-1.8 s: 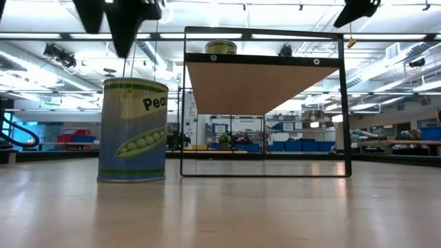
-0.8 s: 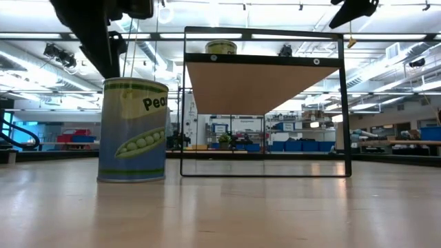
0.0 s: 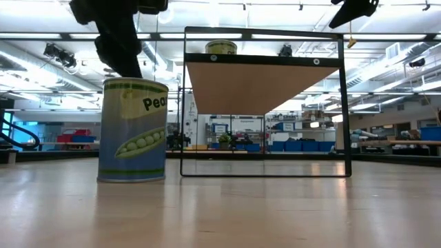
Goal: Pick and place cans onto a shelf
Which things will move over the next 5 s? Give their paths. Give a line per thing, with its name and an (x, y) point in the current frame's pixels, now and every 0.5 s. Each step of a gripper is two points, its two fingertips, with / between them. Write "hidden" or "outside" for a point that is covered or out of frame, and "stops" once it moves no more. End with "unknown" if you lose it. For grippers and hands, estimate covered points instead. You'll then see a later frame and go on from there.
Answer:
blue and yellow can of peas: (133, 130) (133, 130) (134, 130) (135, 130) (130, 121) (121, 108) (143, 77) (172, 41) (198, 37) (212, 41) (212, 45)
robot's left gripper: (139, 86)/(135, 50) (145, 94)/(139, 64) (146, 99)/(140, 75) (144, 115)/(130, 101) (141, 127)/(131, 118) (127, 117)/(118, 103) (122, 85)/(120, 70) (165, 46)/(177, 32) (191, 38)/(208, 21) (201, 49)/(220, 33) (201, 54)/(223, 36)

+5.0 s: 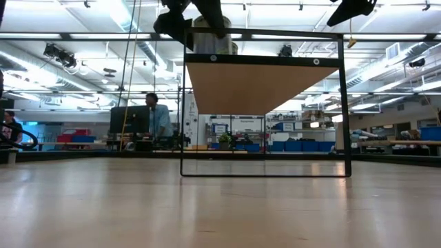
blue and yellow can of peas: (212, 45) (216, 45) (218, 45) (219, 45) (220, 45) stops
robot's left gripper: (201, 54)/(223, 36) (206, 52)/(228, 32) (206, 52)/(228, 34) (209, 50)/(229, 31) (211, 52)/(230, 31) (212, 53)/(230, 33) (213, 53)/(229, 33) (213, 53)/(229, 33) (213, 53)/(229, 33) (220, 48)/(236, 25) (219, 49)/(235, 26)
robot's right gripper: (332, 3)/(329, 26) (332, 3)/(329, 26) (332, 3)/(330, 26) (332, 3)/(330, 26) (332, 3)/(330, 26) (333, 2)/(329, 25) outside/(323, 15) outside outside outside outside

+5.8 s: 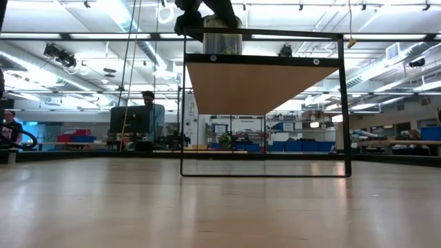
robot's left gripper: (219, 49)/(235, 28) (221, 48)/(238, 26) (223, 47)/(240, 21) (228, 42)/(244, 17) (238, 31)/(253, 6) outside outside (238, 30)/outside (238, 34)/(252, 5) (231, 32)/outside (250, 12)/outside

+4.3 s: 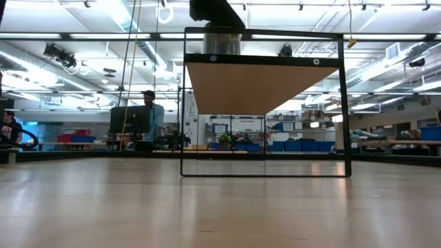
robot's left gripper: (242, 28)/outside (240, 23)/outside outside outside outside outside (165, 9)/outside (140, 33)/outside (145, 29)/outside (134, 42)/(148, 4) (130, 59)/(142, 22)
robot's right gripper: outside outside outside outside outside outside outside outside outside/(355, 25) outside/(359, 9) outside

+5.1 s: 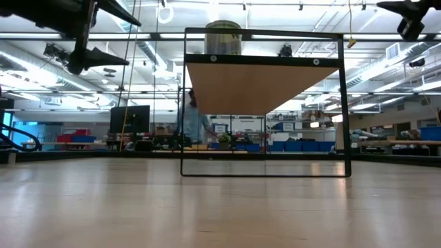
robot's left gripper: (130, 62)/(141, 24) (125, 76)/(133, 39) (124, 85)/(129, 49) (123, 86)/(129, 52) (123, 86)/(129, 52) (122, 88)/(129, 54) (123, 88)/(129, 54) (121, 103)/(123, 75) (121, 104)/(123, 75) (121, 104)/(123, 75) (119, 100)/(120, 76)
robot's right gripper: outside/(377, 3) outside/(372, 13) outside/(368, 4) outside/(358, 10) (357, 12)/(356, 13) (343, 31)/(343, 31) (338, 39)/(337, 40) (335, 68)/(335, 69) stops

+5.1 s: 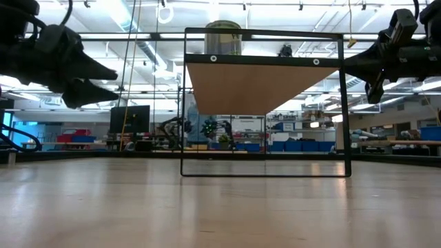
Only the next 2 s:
robot's left gripper: (118, 99)/(118, 78) (120, 80)/(116, 60) stops

